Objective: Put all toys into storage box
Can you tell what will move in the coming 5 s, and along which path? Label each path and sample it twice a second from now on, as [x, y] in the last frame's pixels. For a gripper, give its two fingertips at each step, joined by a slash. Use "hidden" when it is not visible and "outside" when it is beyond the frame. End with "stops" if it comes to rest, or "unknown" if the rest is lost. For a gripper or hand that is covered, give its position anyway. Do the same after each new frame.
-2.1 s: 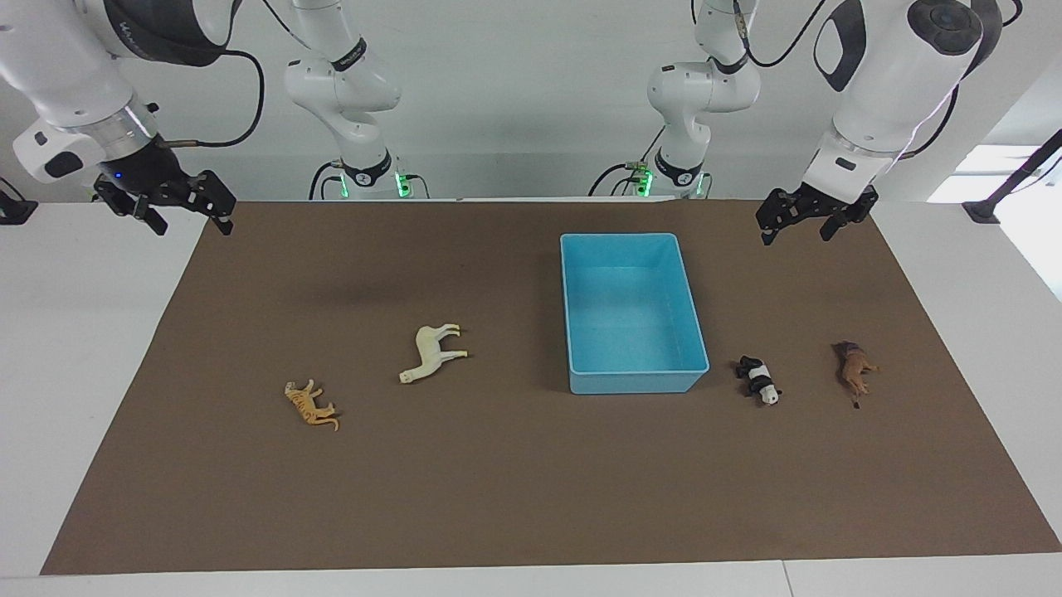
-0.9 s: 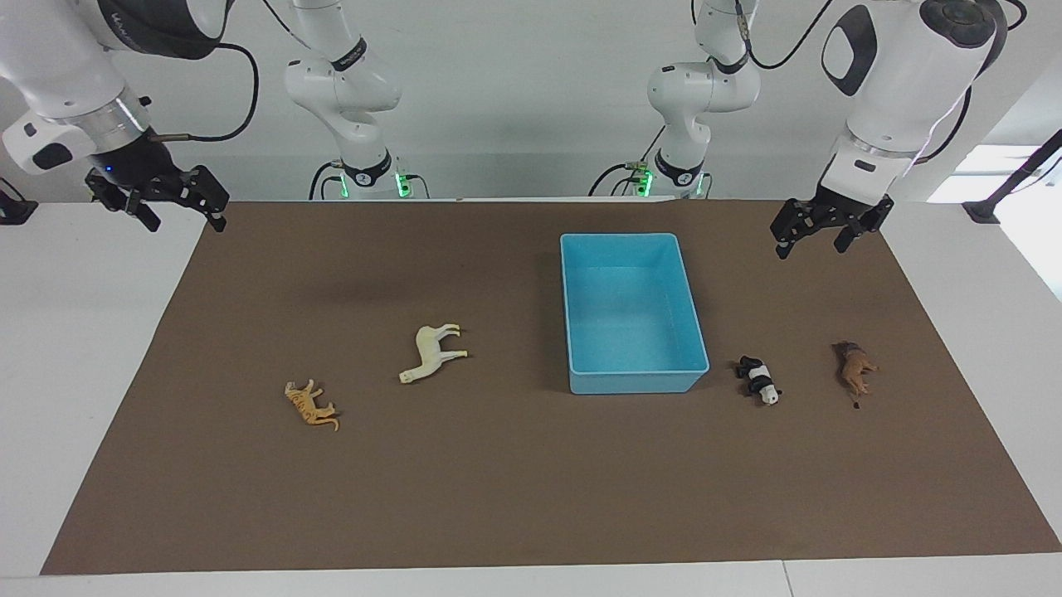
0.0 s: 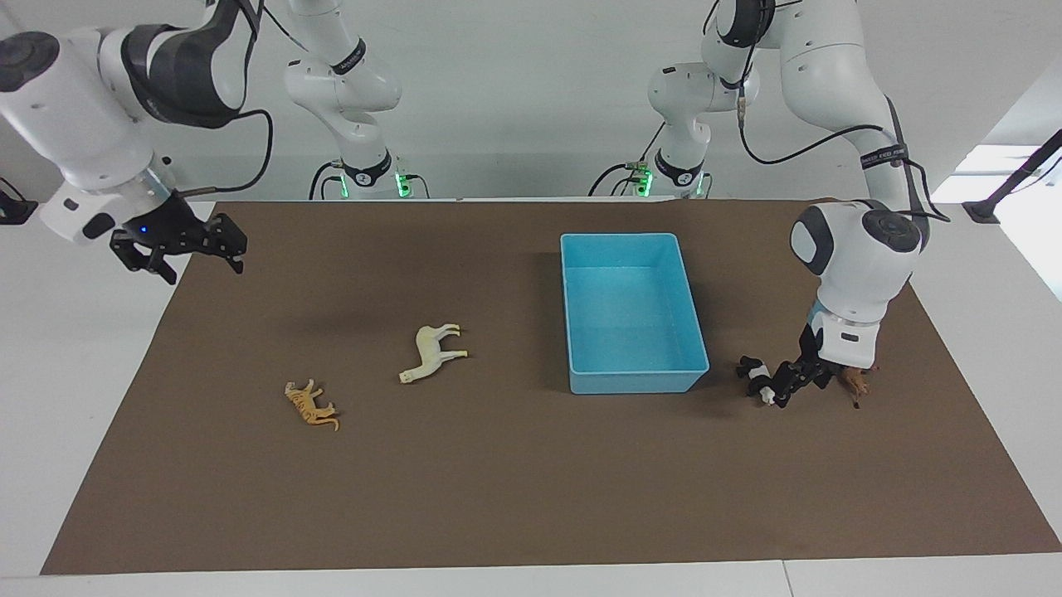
orange toy tiger: [310, 406] [310, 406] [310, 406] [310, 406] [310, 406] [310, 408] [309, 409] [309, 405] [499, 323] [605, 311] [617, 328]
toy panda: [758, 380] [758, 380] [758, 380] [759, 380] [767, 378] [756, 334] [678, 315] [655, 328] stops
robot's left gripper: [782, 409]/[816, 388] [764, 407]/[795, 387] [764, 405]/[786, 391] [766, 403]/[783, 393] [783, 399]/[795, 392] [777, 349]/[792, 341] [656, 334]/[670, 326] [660, 319]/[698, 301] [820, 327]/[870, 319] [858, 350]/[905, 343] [852, 360]/[890, 348]
robot's right gripper: [181, 308]/[242, 295] [222, 380]/[279, 361] [267, 413]/[317, 388] [276, 419]/[321, 390] [282, 419]/[326, 390] [289, 418]/[313, 402] [294, 417]/[310, 406] [307, 397]/[325, 388] [476, 321]/[496, 317] [600, 311]/[617, 306] [599, 316]/[630, 313]

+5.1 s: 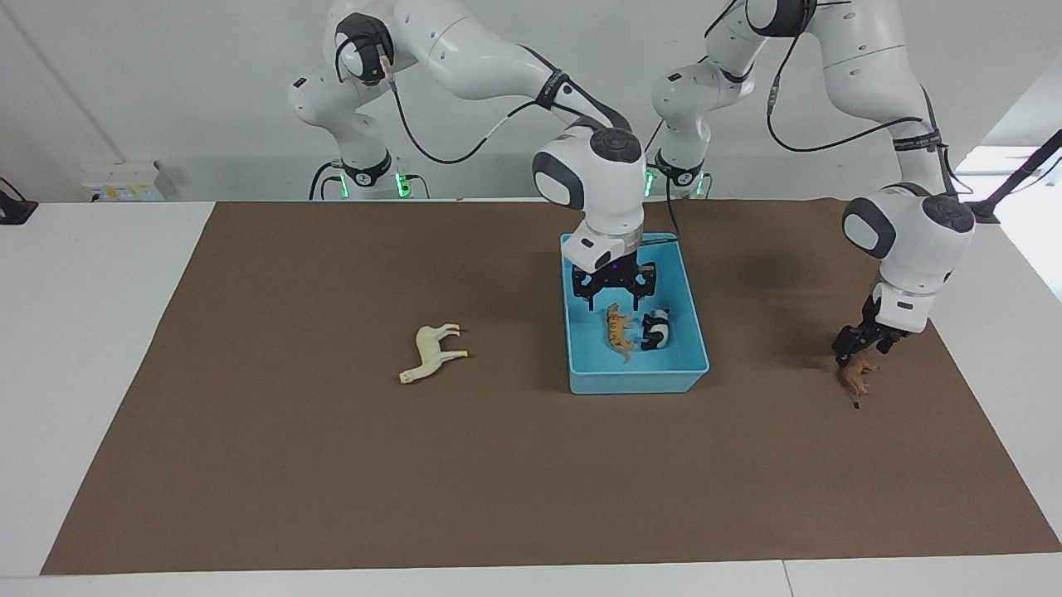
brown toy lion: [855, 368] [856, 368] [856, 365] [814, 353] [710, 329] [642, 322] [634, 330] stops
robot's left gripper: [848, 362]/[886, 348] [838, 357]/[871, 345] [849, 358]/[865, 352] [775, 338]/[792, 329] [651, 308]/[668, 299] [639, 301]/[675, 282] [728, 273]/[774, 257] [779, 237]/[831, 227] [775, 237]/[827, 230] stops
robot's right gripper: [594, 309]/[632, 309] [501, 320]/[555, 330] [386, 368]/[440, 375] [390, 363]/[440, 363] [407, 361]/[454, 356] [412, 359]/[457, 350] [412, 364]/[457, 354] [418, 359]/[461, 349] [426, 354]/[467, 343] [427, 357]/[447, 353] [428, 343]/[450, 338]

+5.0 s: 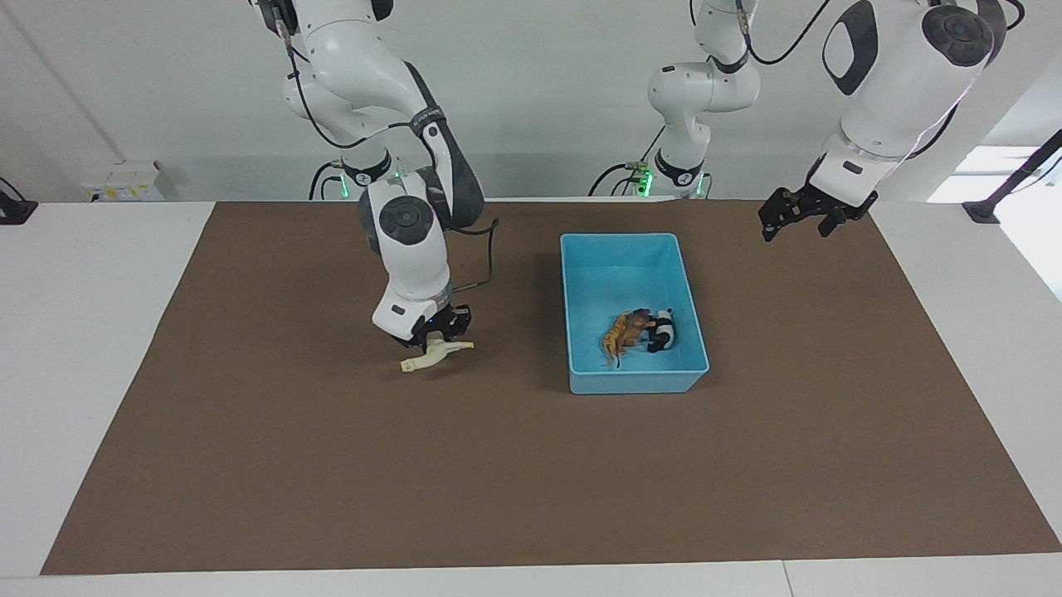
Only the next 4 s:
cream toy horse: [436, 345] [551, 285] [580, 307] [601, 321] stops
robot's right gripper: [431, 340]/[454, 335] [550, 294]/[573, 288] [618, 296]/[640, 290] [588, 301]/[638, 295] [402, 324]/[459, 324] [248, 347]/[309, 348] [193, 286]/[253, 284] [181, 223]/[241, 221] [170, 219]/[233, 217]

